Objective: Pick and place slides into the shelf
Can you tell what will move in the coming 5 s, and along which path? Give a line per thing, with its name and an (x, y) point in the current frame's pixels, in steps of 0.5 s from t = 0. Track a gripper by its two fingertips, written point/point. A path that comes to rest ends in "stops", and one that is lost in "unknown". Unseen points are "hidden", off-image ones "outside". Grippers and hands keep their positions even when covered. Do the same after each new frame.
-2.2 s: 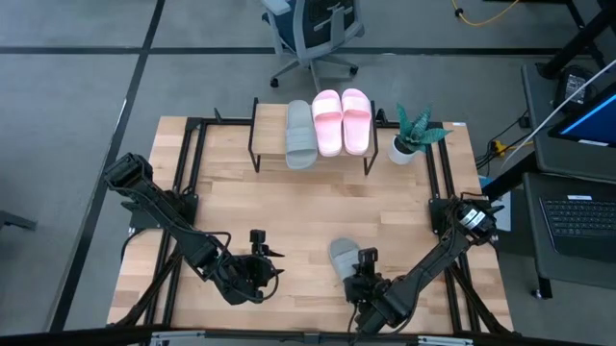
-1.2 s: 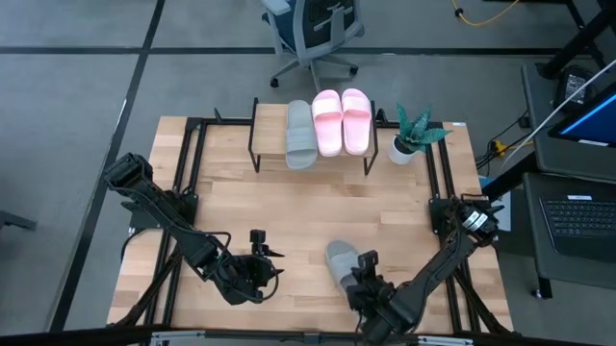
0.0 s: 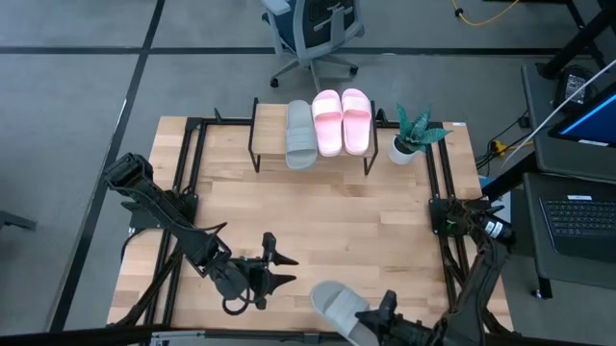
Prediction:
gray slide sandal: (352, 320) (347, 323) (336, 319) (325, 315) (321, 315) (319, 316) (320, 314) (321, 311) (321, 309) (320, 307) (321, 298)
robot's left gripper: (298, 264)/(296, 277) (306, 259)/(304, 270) (302, 292)/(296, 301) (300, 295)/(294, 304) (300, 289)/(295, 297) (299, 292)/(293, 301) (298, 298)/(291, 306) (297, 299)/(293, 304) (299, 295)/(297, 298) (298, 296)/(298, 297) (301, 285)/(301, 286)
robot's right gripper: (357, 315)/(357, 315) (352, 319)/(352, 319) (339, 313)/(339, 313) (324, 307)/(324, 307) (321, 312)/(321, 312) (318, 307)/(318, 307) (316, 302)/(316, 301) (316, 301)/(316, 301) (316, 302)/(316, 301) (316, 302)/(316, 302) (320, 312)/(317, 303)

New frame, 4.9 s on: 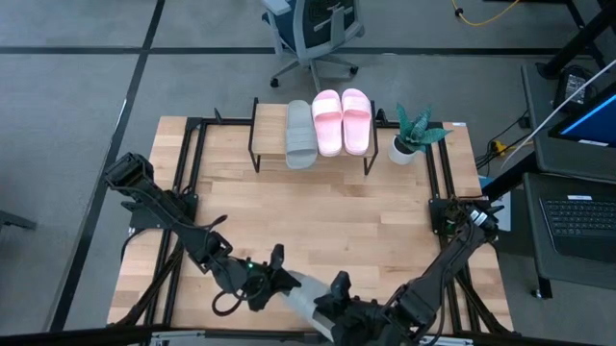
gray slide sandal: (320, 306) (326, 268) (327, 240) (333, 234) (327, 220) (321, 205) (319, 203) (312, 178) (300, 141) (287, 125) (274, 119)
robot's left gripper: (301, 286)/(301, 286) (303, 259)/(303, 259) (298, 231)/(298, 231) (310, 235)/(310, 235) (301, 210)/(301, 210) (293, 198)/(293, 198) (293, 196)/(293, 196) (287, 181)/(287, 181) (271, 143)/(271, 143) (257, 124)/(257, 124) (246, 111)/(246, 111)
robot's right gripper: (318, 309)/(316, 302) (336, 318)/(333, 304) (356, 285)/(359, 274) (359, 278)/(359, 276) (362, 271)/(363, 270) (357, 263)/(357, 263) (329, 280)/(329, 280) (347, 248)/(347, 247) (347, 223)/(347, 223) (344, 208)/(345, 208) (344, 201)/(344, 201)

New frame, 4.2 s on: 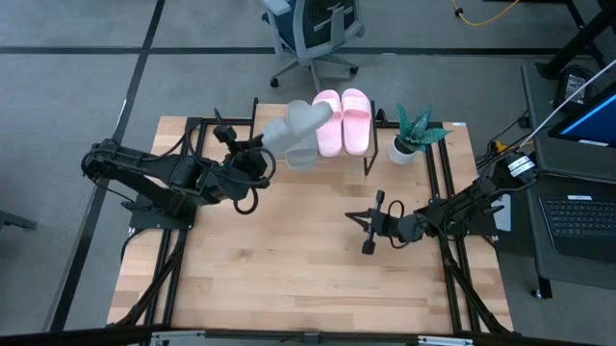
gray slide sandal: (295, 129) (282, 122) (269, 116) (256, 110) (254, 117) (253, 117) (260, 126) (265, 131) (269, 133) (273, 135) (276, 138)
robot's left gripper: (264, 135)/(264, 135) (254, 117)/(254, 117) (241, 109)/(241, 109) (239, 113)/(239, 113) (239, 123)/(239, 123) (242, 127)/(242, 127) (251, 137)/(251, 137) (265, 144)/(265, 144) (272, 149)/(272, 150) (276, 151)/(277, 151) (278, 154)/(278, 154)
robot's right gripper: (345, 215)/(345, 215) (344, 204)/(344, 204) stops

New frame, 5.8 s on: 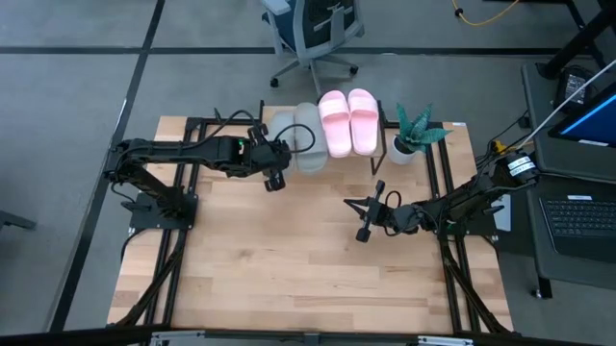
robot's left gripper: (280, 151)/(282, 155) (274, 147)/(277, 156) (275, 153)/(277, 164) (264, 152)/(267, 164) (254, 161)/(256, 175) (228, 163)/(228, 176) (241, 184)/(241, 196) (248, 186)/(248, 197) stops
robot's right gripper: (344, 201)/(344, 201) (344, 201)/(344, 201) (344, 201)/(344, 201) (347, 203)/(347, 203) (354, 201)/(354, 201) (394, 200)/(393, 200) (391, 212)/(391, 212) (386, 218)/(386, 217) (386, 216)/(386, 215) (386, 218)/(385, 217) (384, 221)/(384, 221)

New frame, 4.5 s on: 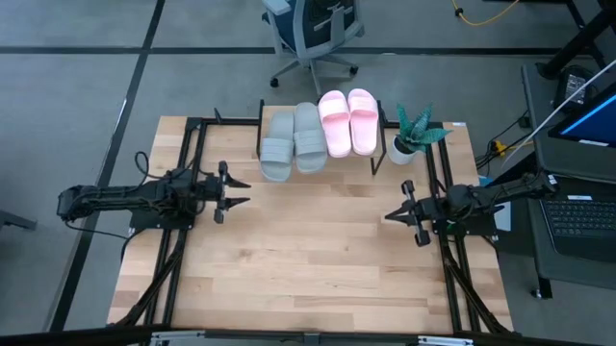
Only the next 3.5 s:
robot's right gripper: (386, 218)/(385, 217) (384, 221)/(384, 221) (384, 221)/(384, 221) (391, 216)/(390, 215) (387, 202)/(387, 202) stops

